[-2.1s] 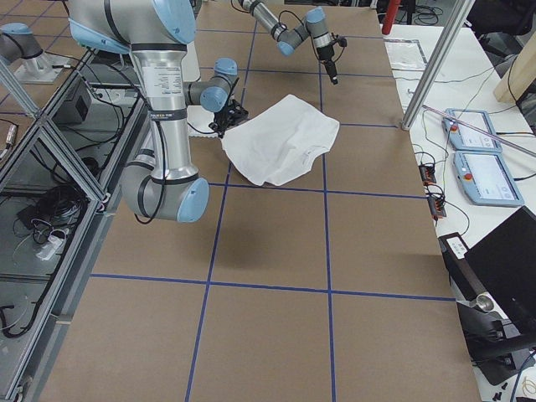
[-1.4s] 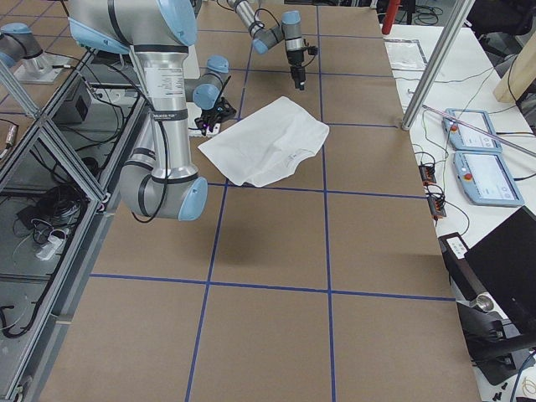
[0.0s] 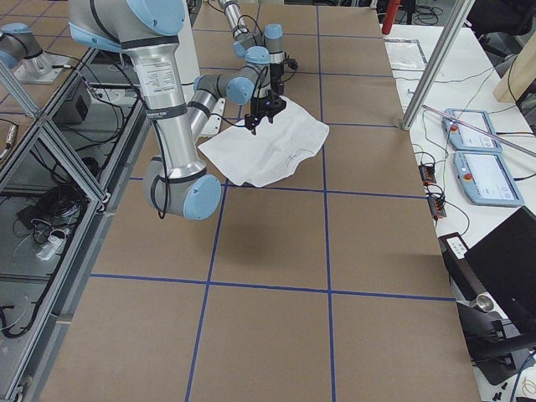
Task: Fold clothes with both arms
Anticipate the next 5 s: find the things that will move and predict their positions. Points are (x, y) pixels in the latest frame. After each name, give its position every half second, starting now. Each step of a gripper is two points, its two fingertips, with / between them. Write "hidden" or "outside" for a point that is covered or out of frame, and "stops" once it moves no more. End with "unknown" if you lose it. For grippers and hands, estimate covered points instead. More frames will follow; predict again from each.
white garment: (266, 142) (270, 139) (282, 136) (294, 133) (307, 130) (308, 130) (308, 130) (308, 130) (308, 130) (307, 130) (303, 131)
robot's left gripper: (277, 101)/(280, 103) (286, 100)/(286, 100) (319, 95)/(319, 95) (347, 99)/(347, 99) (349, 97)/(352, 99) (349, 96)/(352, 99) (348, 96)/(351, 99) (347, 96)/(350, 99) (346, 96)/(349, 99) (341, 93)/(344, 96) (302, 91)/(306, 92)
robot's right gripper: (270, 124)/(255, 135) (270, 123)/(254, 133) (269, 123)/(254, 134) (268, 123)/(253, 134) (267, 128)/(254, 139) (263, 135)/(249, 146) (260, 139)/(246, 150) (261, 139)/(248, 150) (260, 143)/(257, 145) (253, 139)/(253, 139) (246, 139)/(246, 139)

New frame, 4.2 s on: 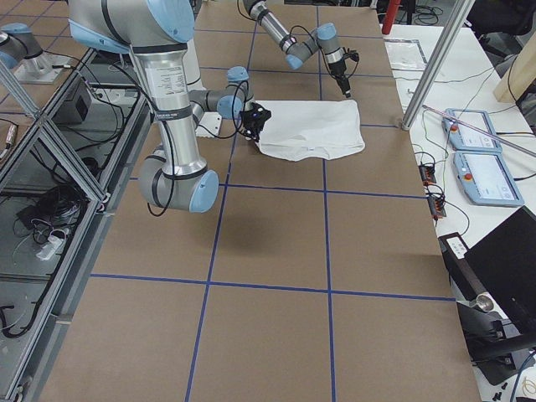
white garment: (308, 130) (305, 131) (302, 131) (298, 132) (298, 132) (298, 132) (297, 131) (296, 130) (298, 130) (300, 130) (304, 130)
robot's left gripper: (345, 95)/(348, 98) (327, 91)/(330, 93) (279, 93)/(283, 94) (248, 100)/(252, 103) (243, 101)/(247, 105) (242, 104)/(244, 106) (244, 102)/(245, 102) (240, 85)/(240, 85) (257, 75)/(257, 75) (293, 84)/(293, 85) (312, 88)/(312, 88)
robot's right gripper: (258, 142)/(258, 142) (248, 138)/(248, 138) (245, 139)/(245, 139) (245, 138)/(245, 139) (245, 137)/(245, 138) (245, 137)/(245, 137) (245, 136)/(245, 137) (242, 127)/(242, 128) (254, 118)/(253, 119) (289, 125)/(289, 126) (311, 127)/(311, 127)

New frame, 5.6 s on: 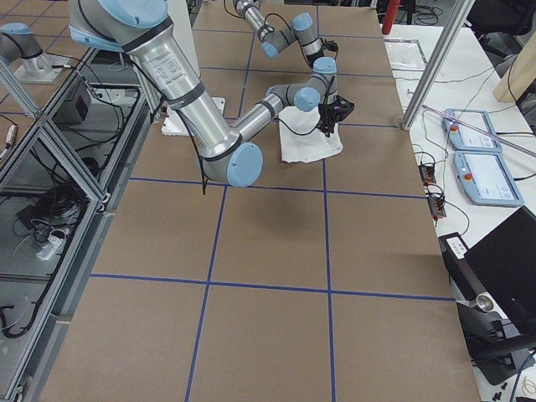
robot's left gripper: (328, 90)/(328, 90) (340, 81)/(345, 84) (342, 66)/(343, 70) (340, 35)/(336, 40) (336, 9)/(330, 16) outside/(326, 1) outside outside outside outside outside
robot's right gripper: (331, 134)/(329, 136) (355, 144)/(346, 157) (360, 162)/(354, 179) (357, 198)/(356, 221) (340, 237)/(342, 264) (334, 238)/(336, 266) (327, 233)/(329, 261) (327, 234)/(328, 262) (328, 230)/(329, 258) (326, 232)/(327, 259) (330, 228)/(332, 255)

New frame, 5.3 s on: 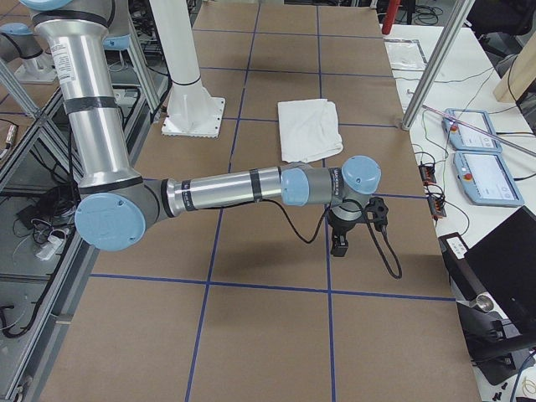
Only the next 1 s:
robot's right gripper: (332, 225)/(334, 252) (333, 219)/(336, 246) (333, 208)/(337, 235)

